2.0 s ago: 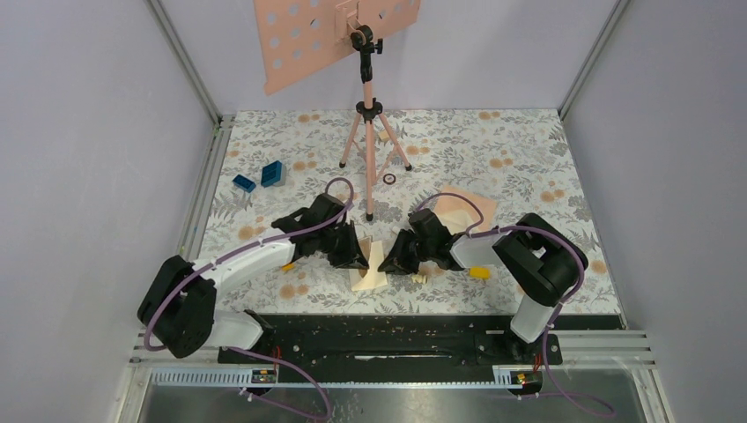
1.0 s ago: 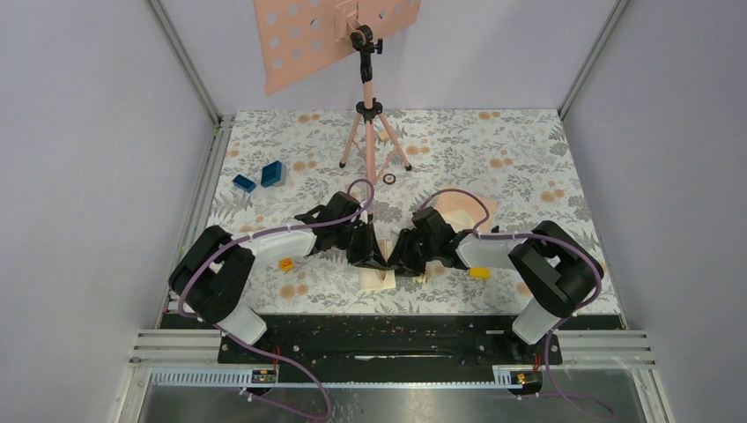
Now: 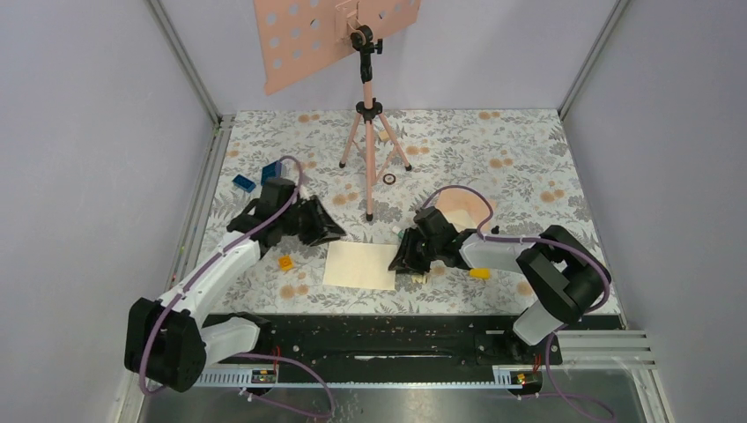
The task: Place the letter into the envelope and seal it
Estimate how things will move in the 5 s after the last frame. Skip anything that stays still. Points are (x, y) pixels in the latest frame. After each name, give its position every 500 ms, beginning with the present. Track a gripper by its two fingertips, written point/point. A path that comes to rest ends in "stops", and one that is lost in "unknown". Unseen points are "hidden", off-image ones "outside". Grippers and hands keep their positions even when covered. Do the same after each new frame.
cream letter paper: (361, 265) (351, 262) (351, 262) (353, 261) (355, 258) (363, 258) (364, 261) (365, 264) (359, 262) (343, 256) (336, 254)
robot's left gripper: (341, 237)/(346, 233) (316, 260)/(324, 255) (314, 265)/(323, 261) (315, 268)/(323, 263) (322, 262)/(327, 259) (349, 259)/(353, 256) (367, 267)/(372, 264) (371, 268)/(380, 263) (372, 266)/(383, 260) (373, 248)/(381, 242) (324, 228)/(330, 221)

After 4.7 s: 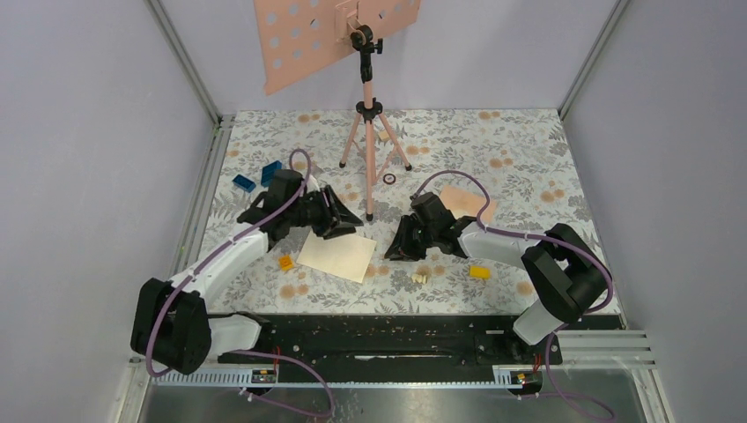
cream letter paper: (337, 255) (335, 254) (333, 254) (333, 253) (336, 249) (348, 257) (350, 259) (353, 260) stops
robot's left gripper: (356, 230)/(363, 224) (307, 232)/(316, 224) (296, 241)/(311, 229) (304, 240)/(317, 229) (320, 237)/(328, 227) (344, 251)/(353, 242) (355, 258)/(364, 250) (358, 260)/(365, 252) (357, 257)/(365, 249) (350, 272)/(353, 270) (355, 272)/(356, 271)
robot's right gripper: (386, 255)/(390, 257) (381, 256)/(386, 258) (360, 258)/(368, 261) (359, 261)/(366, 263) (361, 260)/(367, 263) (362, 259)/(368, 262) (363, 259)/(369, 262) (374, 257)/(379, 259) (364, 266)/(368, 267) (368, 263)/(370, 265) (375, 270)/(378, 271)

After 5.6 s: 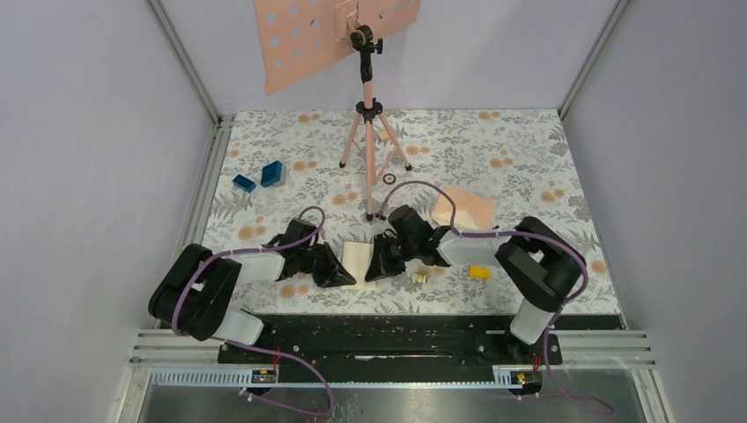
robot's left gripper: (355, 282)/(355, 281) (357, 257)/(358, 257) (358, 246)/(359, 246) (359, 246)/(359, 246) (355, 252)/(356, 251) (359, 266)/(359, 266) (358, 282)/(358, 282) (346, 290)/(346, 290) (355, 263)/(355, 262) (363, 266)/(363, 265) (364, 266)/(364, 266)
robot's right gripper: (367, 278)/(367, 278) (369, 285)/(369, 285) (371, 284)/(371, 284) (376, 268)/(376, 268) (371, 264)/(371, 264) (371, 264)/(371, 264) (371, 263)/(371, 263) (372, 262)/(372, 262) (372, 262)/(372, 262) (377, 264)/(378, 264) (407, 243)/(416, 247)

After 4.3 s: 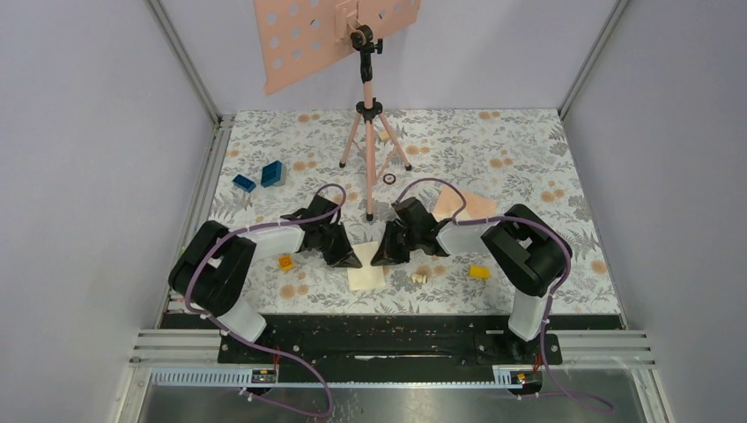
peach envelope: (463, 211) (463, 211) (463, 211) (462, 208) (458, 205) (462, 221) (461, 237) (451, 244) stops
robot's right gripper: (373, 262)/(373, 262) (395, 258)/(399, 260) (450, 219)/(467, 234) (455, 216)/(463, 233) (456, 223)/(456, 223) (460, 229)/(460, 229) (463, 259)/(463, 259) (429, 263)/(435, 274) (431, 238)/(445, 246) (468, 265)/(470, 267) (462, 274)/(462, 274)

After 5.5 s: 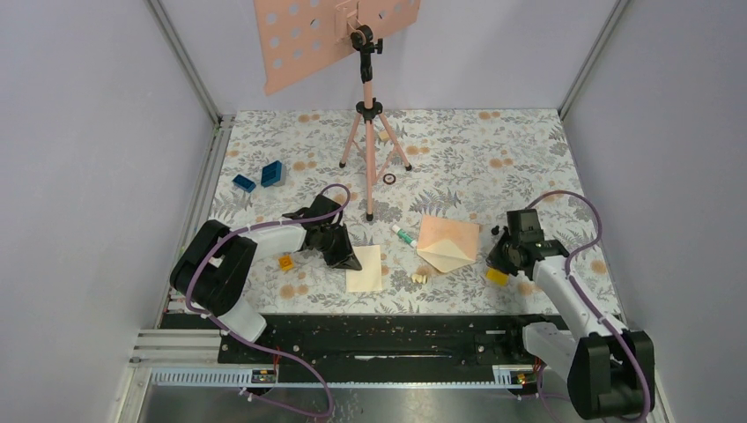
peach envelope: (448, 243) (448, 243) (447, 246) (442, 260) (441, 264) (440, 265) (439, 266) (427, 265) stops
small cream piece: (419, 278) (419, 278) (419, 278) (418, 278) (417, 279) (415, 280) (413, 280) (395, 276) (389, 275) stops
robot's right gripper: (489, 263)/(489, 263) (459, 212)/(473, 220) (455, 215)/(474, 227) (456, 241)/(472, 255) (455, 252)/(470, 265) (436, 266)/(451, 270) (435, 286)/(443, 288) (402, 274)/(409, 276) (409, 280)/(415, 281) (412, 262)/(420, 263) (366, 252)/(381, 256)

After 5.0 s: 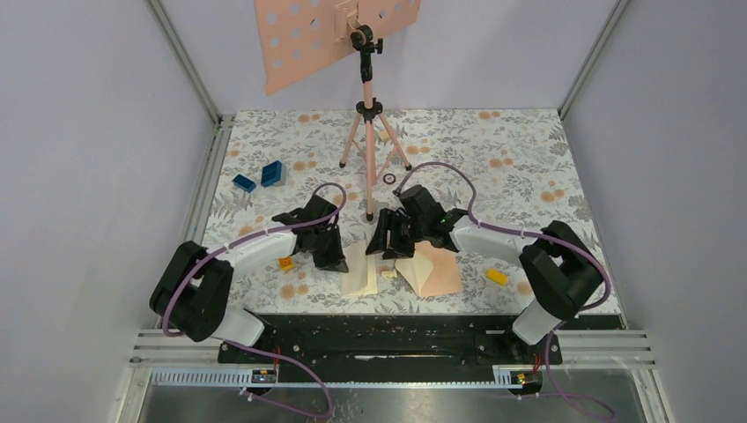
green and white glue stick: hidden (420, 178) (425, 164) (430, 154) (423, 153) (415, 155) (415, 154) (418, 153) hidden hidden (439, 140)
robot's right gripper: (367, 252)/(382, 256) (366, 254)/(379, 258) (430, 174)/(443, 181) (428, 124)/(438, 135) (423, 132)/(431, 145) (412, 146)/(427, 157) (414, 161)/(425, 164) (416, 162)/(431, 165) (418, 162)/(436, 164) (422, 137)/(445, 143) (428, 123)/(444, 137)

